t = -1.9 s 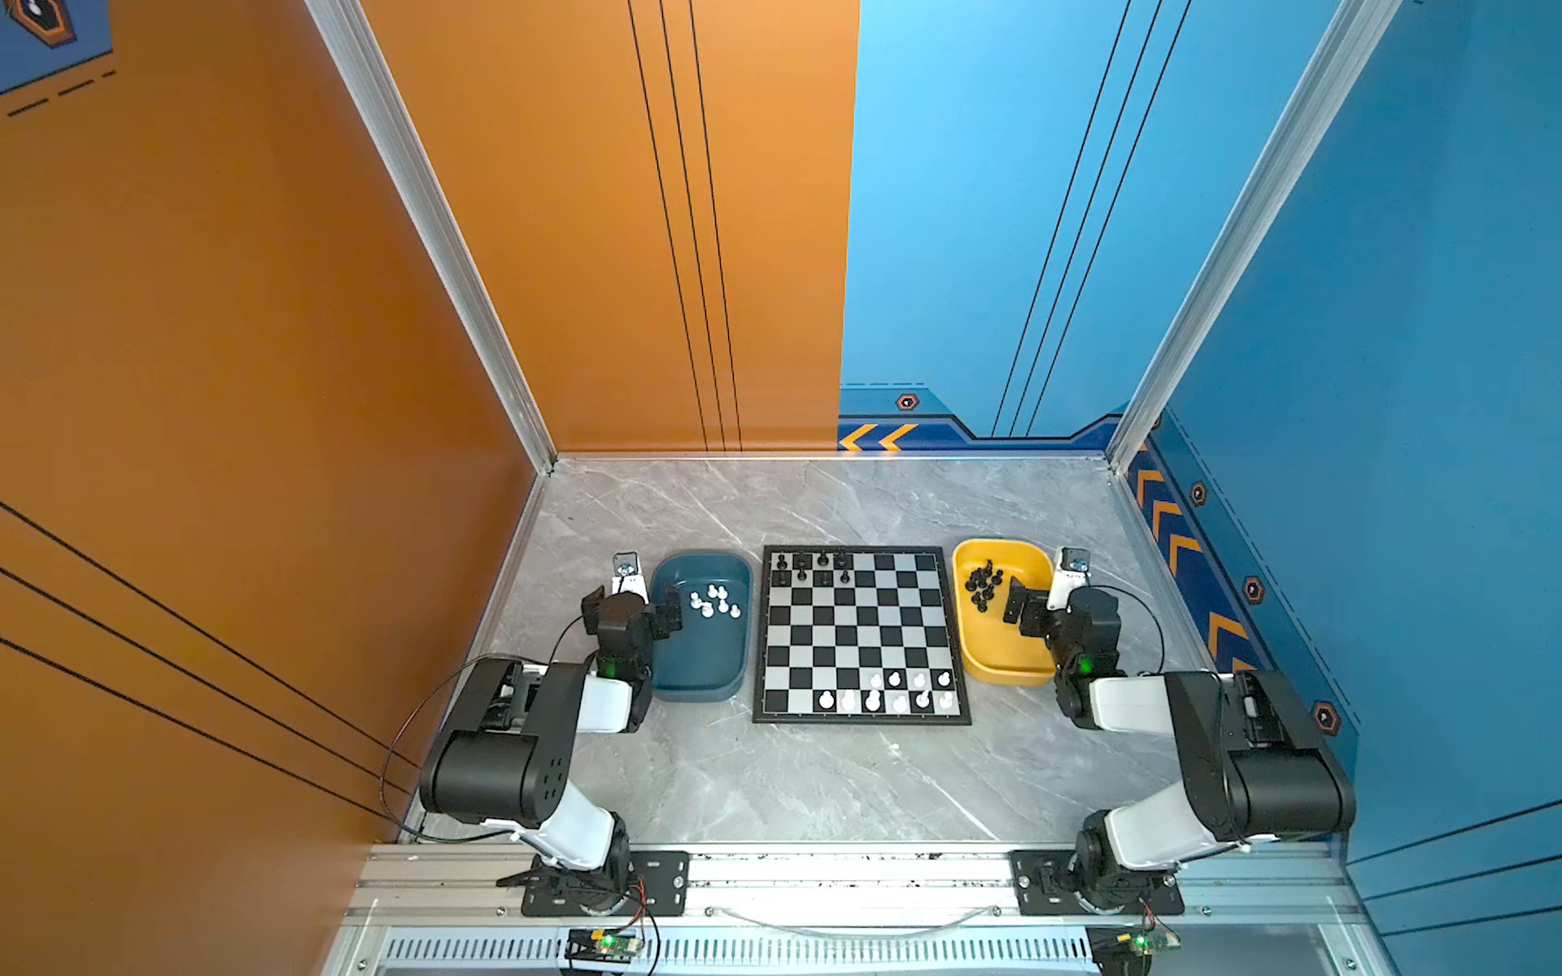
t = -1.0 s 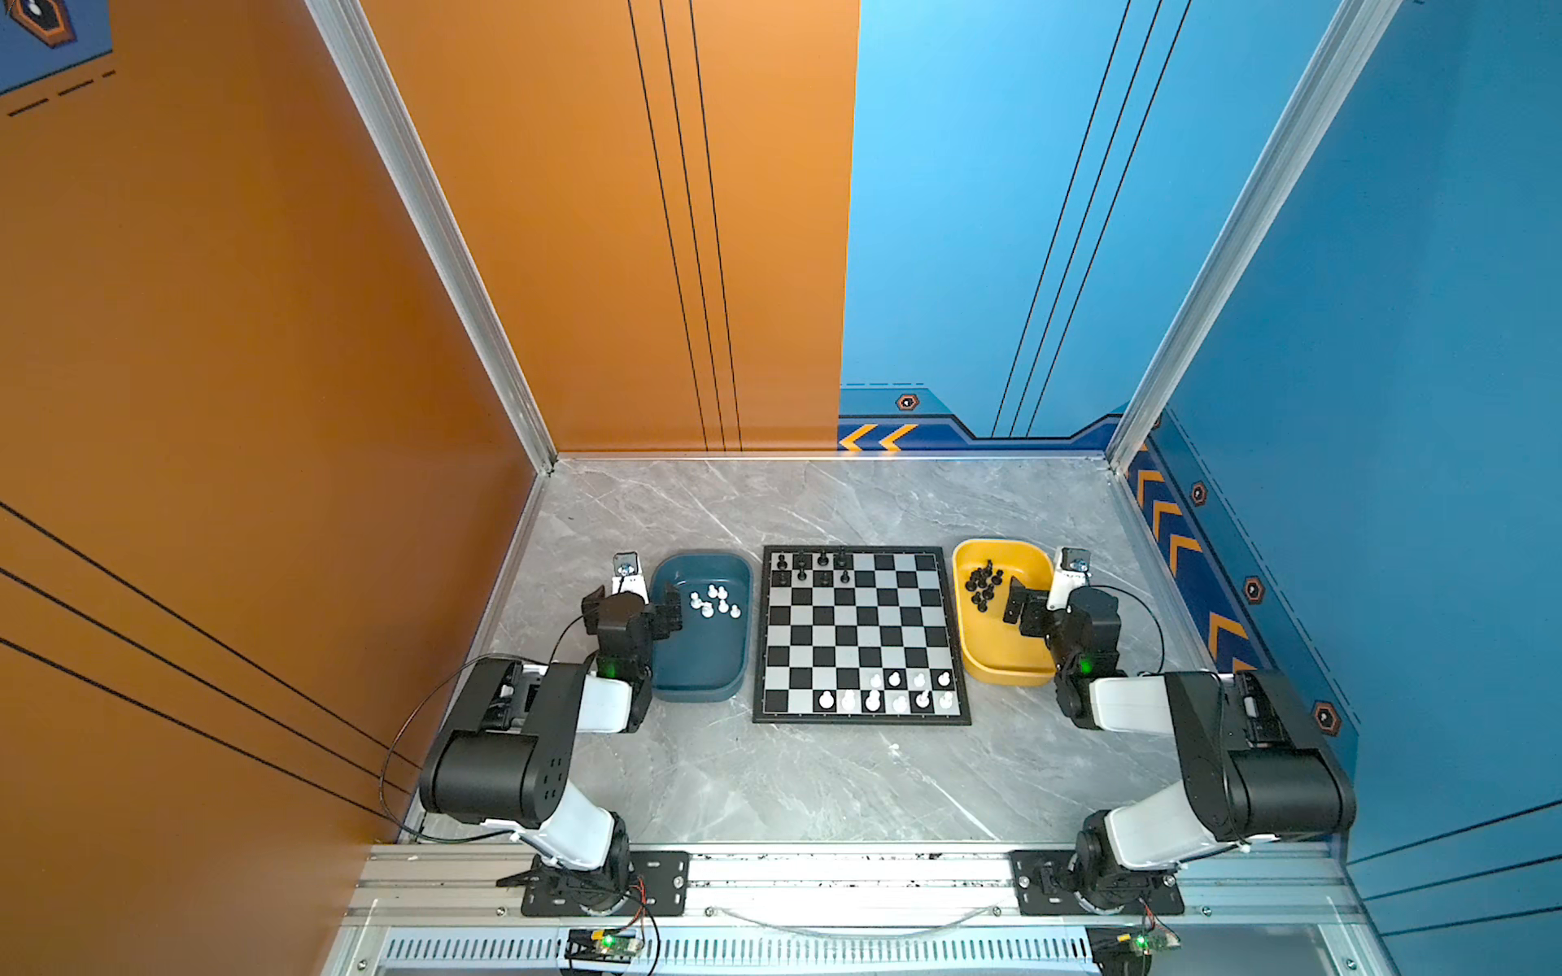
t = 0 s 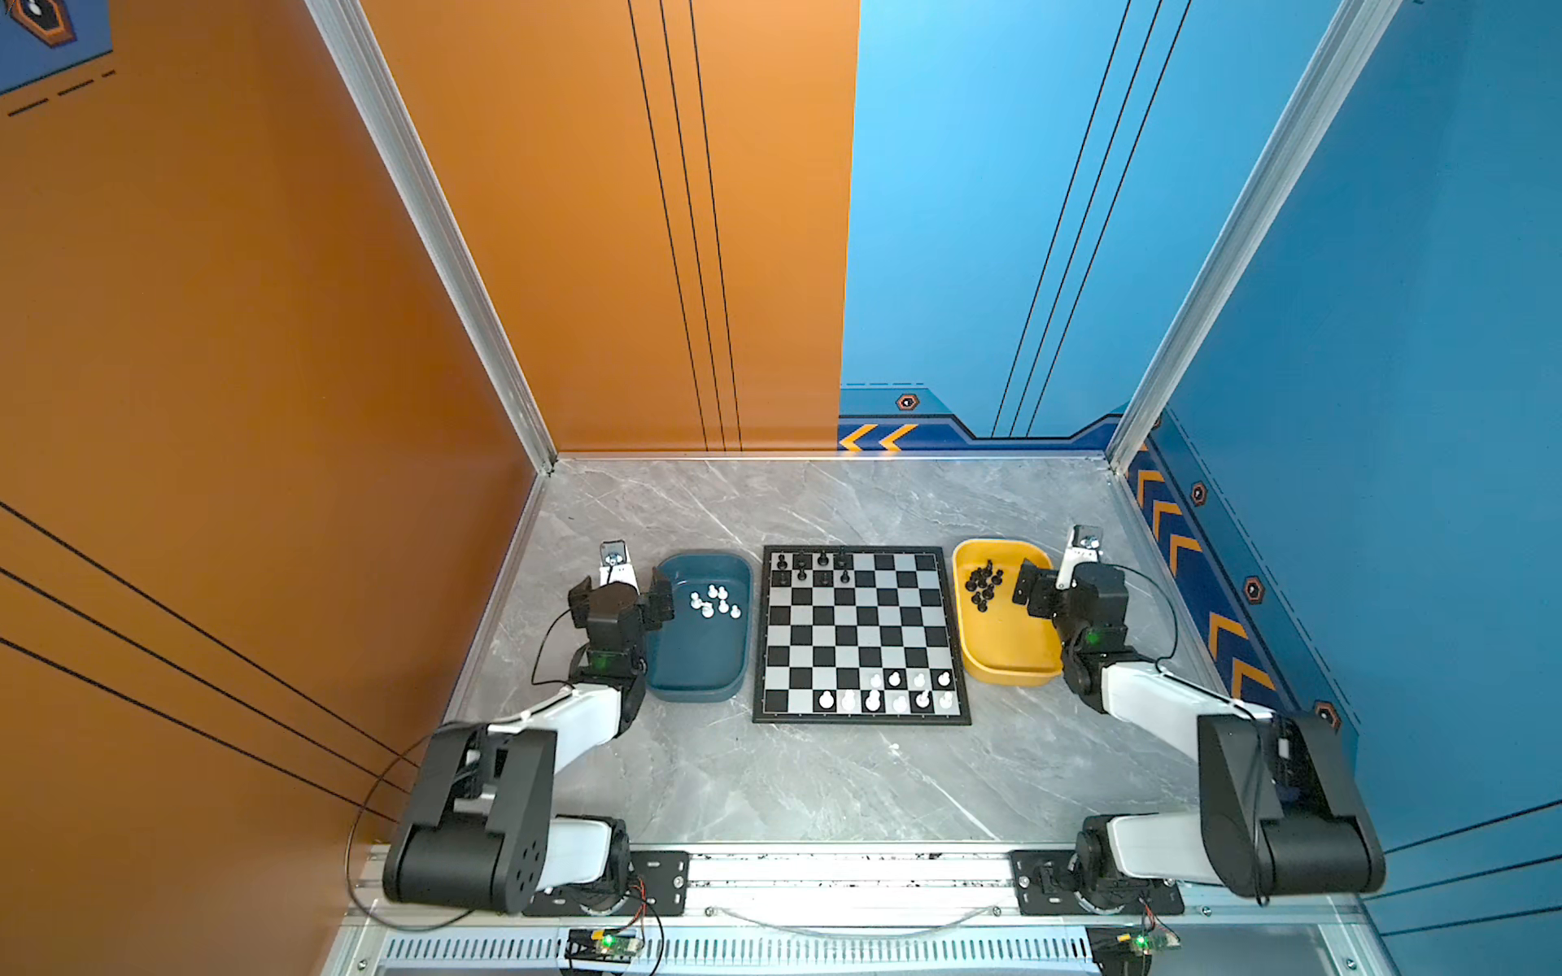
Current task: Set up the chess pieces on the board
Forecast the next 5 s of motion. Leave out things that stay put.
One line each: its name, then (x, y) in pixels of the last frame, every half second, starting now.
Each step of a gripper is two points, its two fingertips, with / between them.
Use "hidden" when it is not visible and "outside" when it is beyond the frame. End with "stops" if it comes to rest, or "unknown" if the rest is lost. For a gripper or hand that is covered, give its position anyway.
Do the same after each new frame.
robot's left gripper: (593, 579)/(653, 572) (636, 557)/(695, 557) (670, 566)/(728, 574) stops
robot's right gripper: (1025, 563)/(1085, 572) (1027, 539)/(1084, 549) (986, 551)/(1022, 555) (972, 558)/(993, 561) (968, 569)/(985, 571) stops

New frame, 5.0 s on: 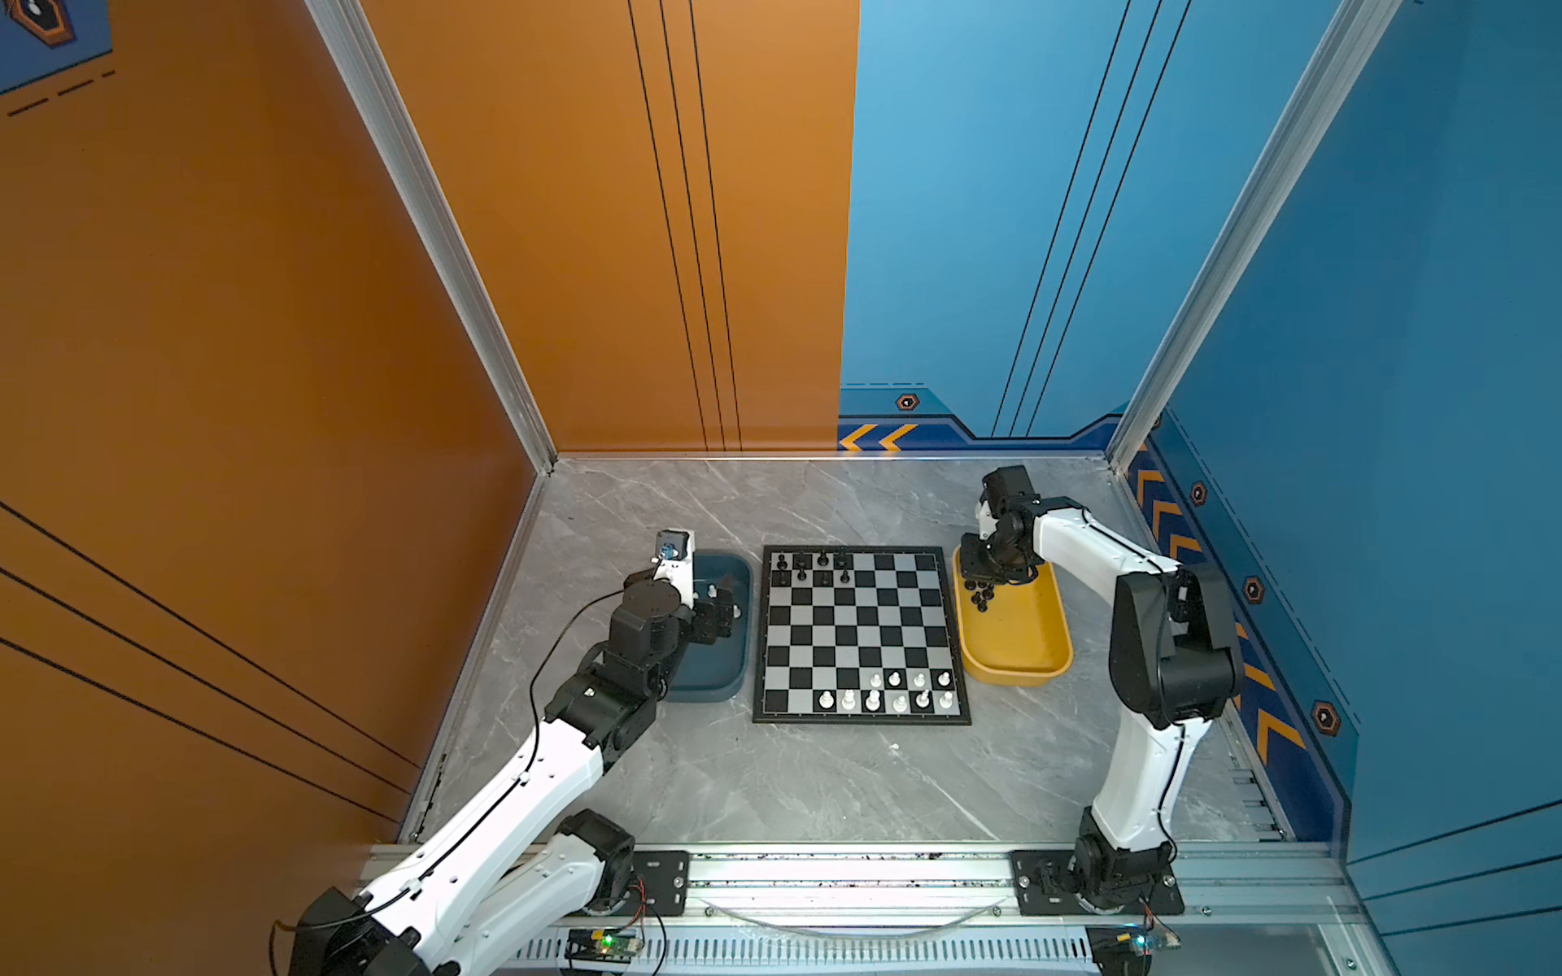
black chess piece: (971, 581) (981, 559) (925, 544) (864, 554) stops
robot's right gripper: (969, 574)/(974, 575) (979, 549)/(984, 550) (923, 532)/(928, 532) (863, 554)/(868, 553) (857, 552)/(862, 552) (862, 549)/(867, 549) (862, 550)/(867, 550) (858, 551)/(873, 551) (883, 529)/(904, 529) (1003, 538)/(1023, 543) (1017, 564)/(1032, 569)

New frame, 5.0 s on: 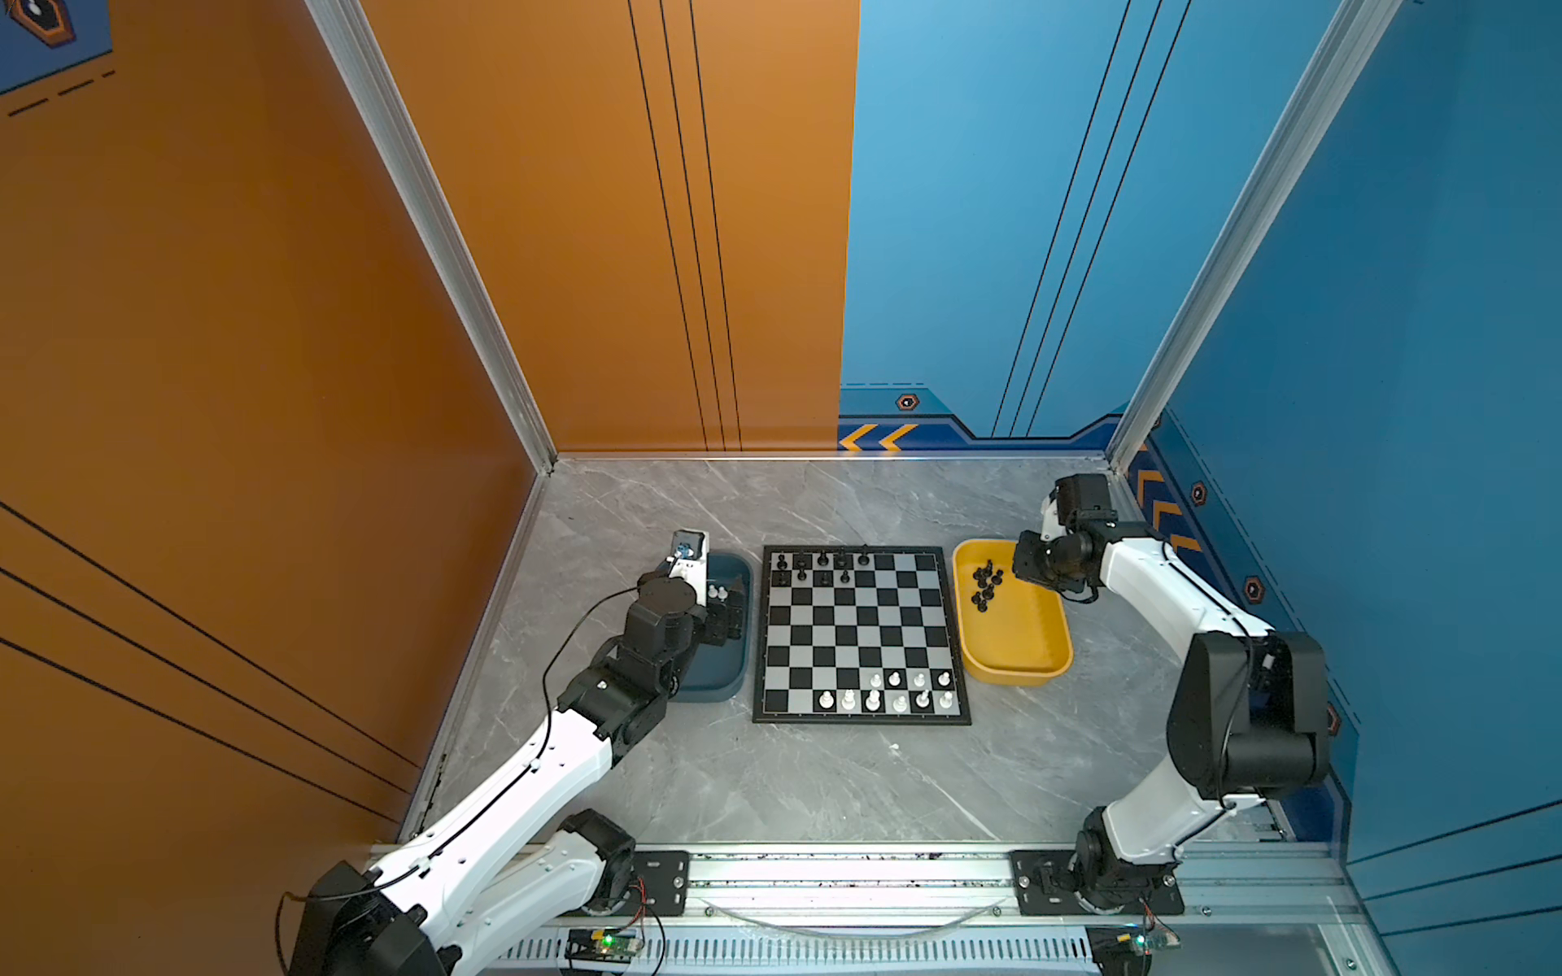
black chess piece: (988, 569) (988, 569) (988, 569) (988, 569) (988, 569) (988, 569) (987, 565) (986, 559) (965, 567) (944, 574) (930, 572)
robot's right gripper: (1014, 566)/(1029, 571) (995, 556)/(1008, 560) (986, 556)/(998, 559) (984, 560)/(997, 563) (984, 563)/(994, 565) (985, 563)/(992, 564) (987, 563)/(990, 564) (992, 556)/(994, 556) (985, 547)/(988, 547) (945, 561)/(948, 560) (921, 569)/(924, 569)

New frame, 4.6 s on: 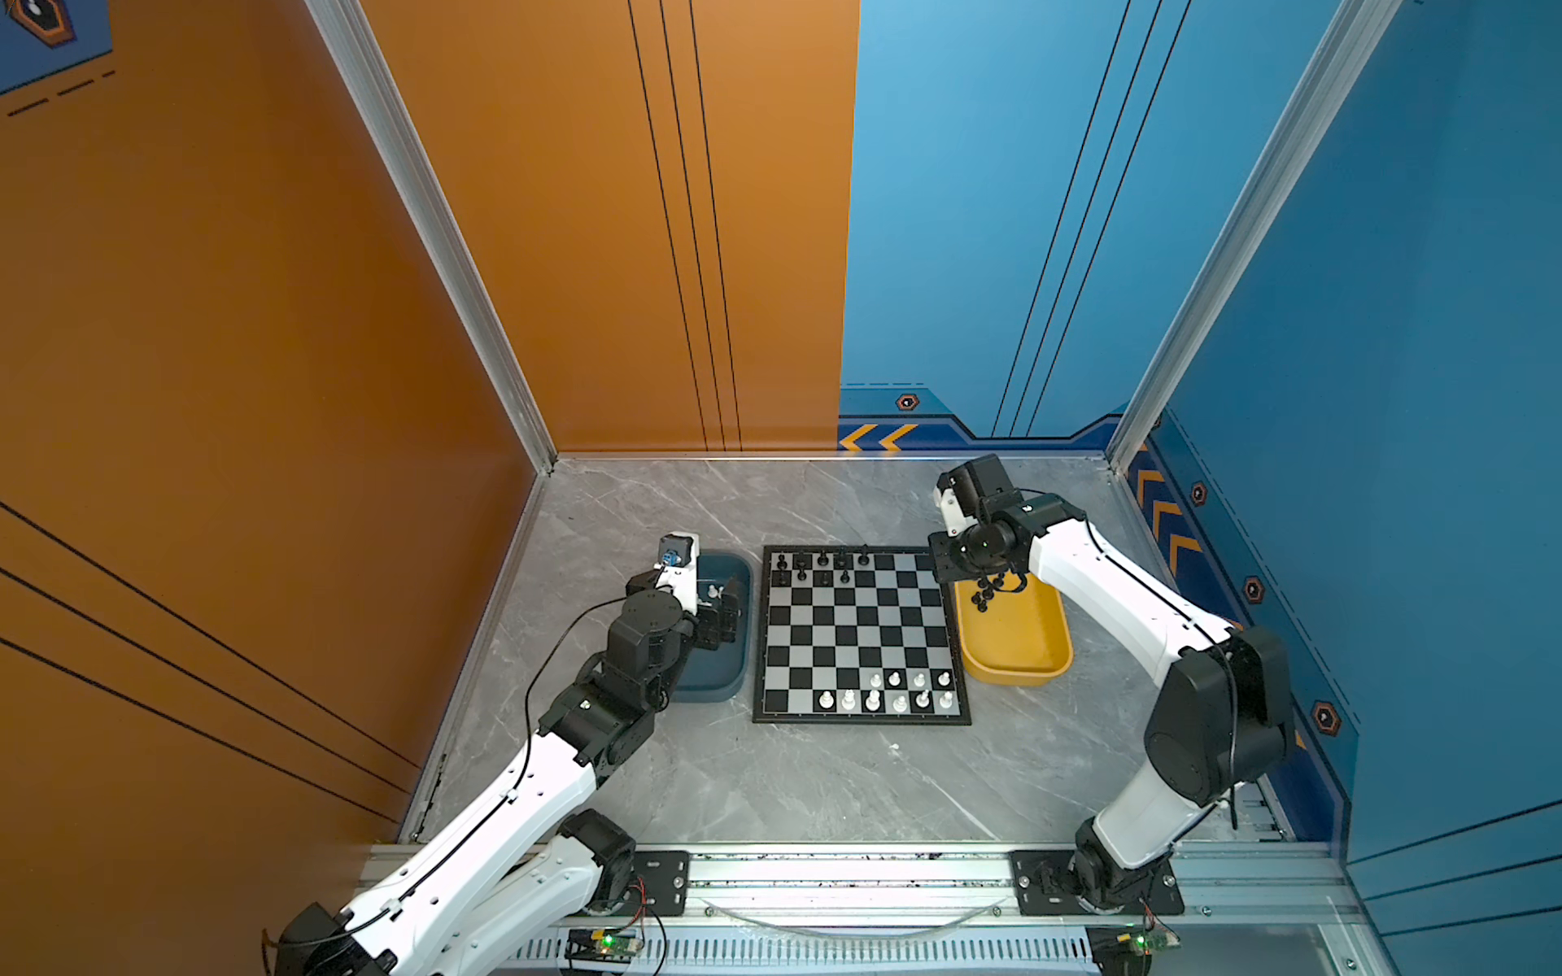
black chess piece: (940, 576) (927, 571) (915, 566) stops
robot's right gripper: (939, 565)/(942, 565) (918, 566)/(921, 566) (907, 562)/(909, 562) (904, 554)/(907, 554) (905, 554)/(907, 553) (901, 554)/(912, 553) (913, 540)/(930, 538) (1001, 537)/(1018, 540) (1012, 569)/(1027, 572) (987, 590)/(1000, 593) (983, 583)/(996, 586)

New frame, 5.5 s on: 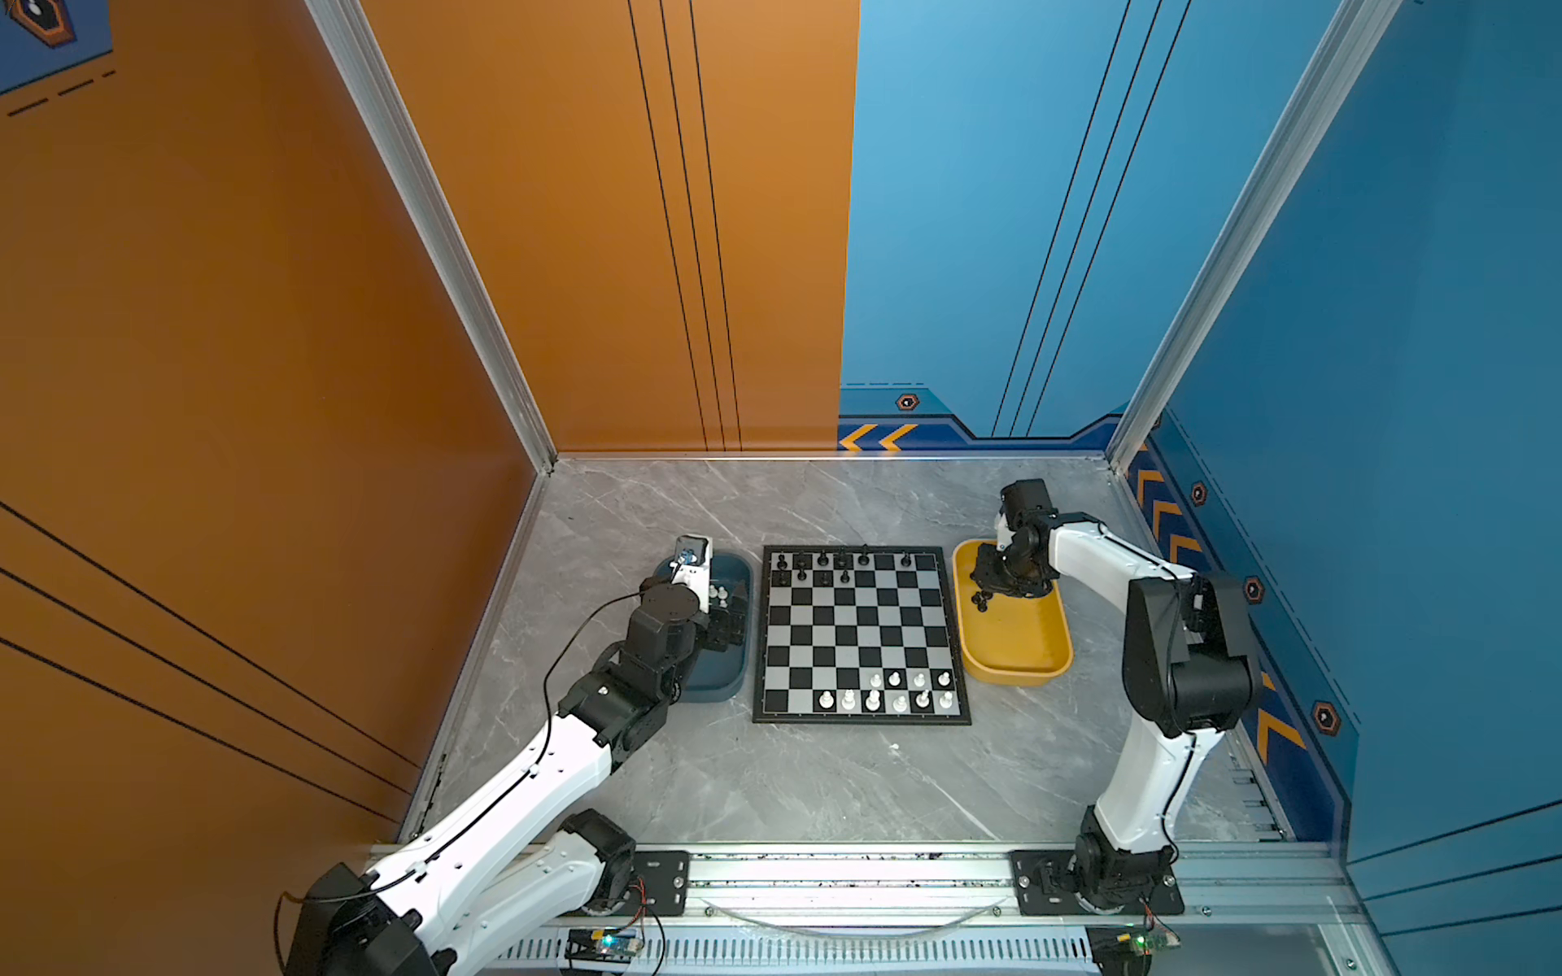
black chess piece: (988, 590) (988, 590) (988, 590) (979, 584) (945, 566) (886, 566) stops
robot's right gripper: (982, 584)/(993, 586) (982, 583)/(991, 585) (984, 582)/(989, 583) (985, 579)/(990, 580) (947, 552)/(951, 552) (891, 558)/(895, 558) (881, 552)/(885, 552) (882, 552)/(886, 551) (880, 555)/(891, 554) (881, 551)/(894, 549) (913, 466)/(931, 468)

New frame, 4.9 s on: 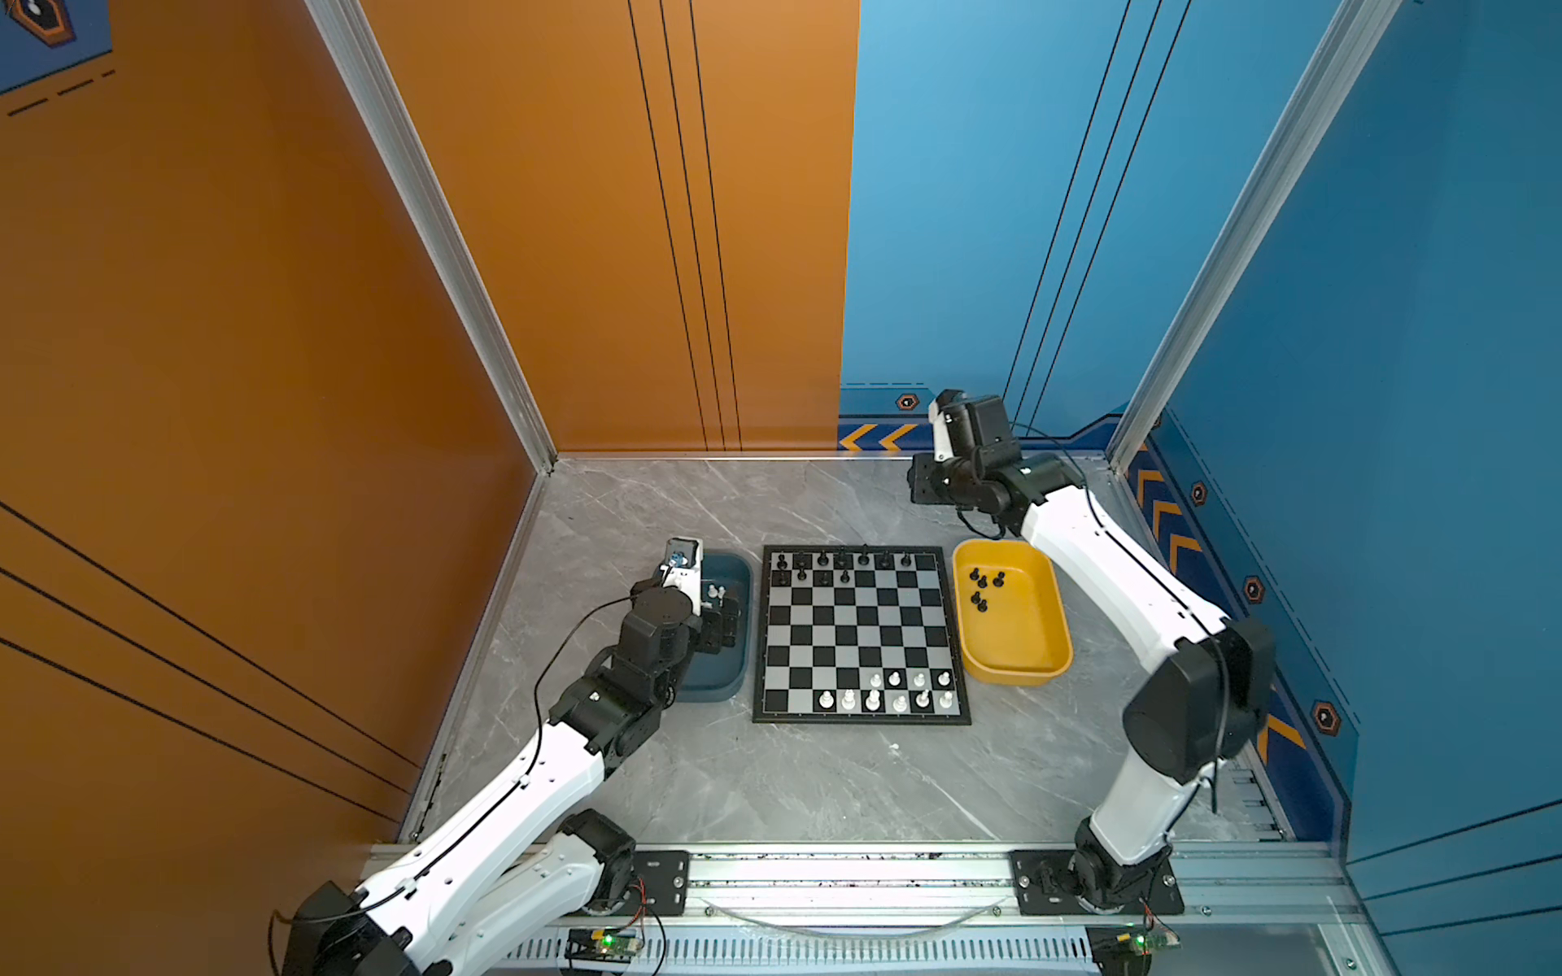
robot's left gripper: (673, 577)/(732, 587) (654, 588)/(709, 588) (643, 609)/(689, 601) (661, 602)/(697, 596) (675, 603)/(703, 599) (679, 603)/(702, 599) (686, 600)/(702, 597) (692, 599)/(697, 598) (696, 576)/(701, 576) (744, 611)/(750, 611) (766, 682)/(772, 684)
robot's right gripper: (909, 477)/(926, 478) (914, 520)/(930, 524) (925, 507)/(942, 512) stops

